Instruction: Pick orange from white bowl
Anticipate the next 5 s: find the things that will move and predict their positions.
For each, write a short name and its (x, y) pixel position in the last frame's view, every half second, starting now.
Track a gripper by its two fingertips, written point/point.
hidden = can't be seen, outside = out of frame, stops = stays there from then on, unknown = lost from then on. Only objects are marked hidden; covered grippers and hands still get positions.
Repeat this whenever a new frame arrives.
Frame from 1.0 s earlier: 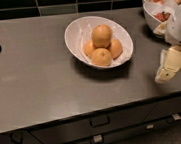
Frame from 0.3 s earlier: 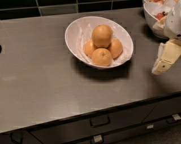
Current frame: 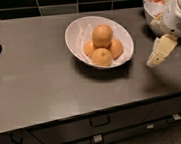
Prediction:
robot gripper: (150, 65)/(152, 24) (142, 58)/(144, 21) (135, 53)/(136, 17) (130, 48)/(129, 13) (124, 44)/(122, 9) (117, 42)/(112, 7) (113, 42)/(107, 7) (111, 42)/(103, 9) (107, 43)/(98, 10) (105, 44)/(95, 12) (105, 46)/(95, 15)

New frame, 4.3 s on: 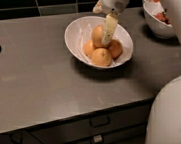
robot gripper: (105, 43)/(94, 11) (105, 45)/(95, 14) (105, 47)/(95, 16) (105, 49)/(95, 19) (105, 49)/(94, 20) (104, 49)/(94, 20) (103, 49)/(93, 23) (100, 47)/(92, 27) (99, 45)/(92, 29) (98, 44)/(92, 29) (98, 43)/(92, 27)

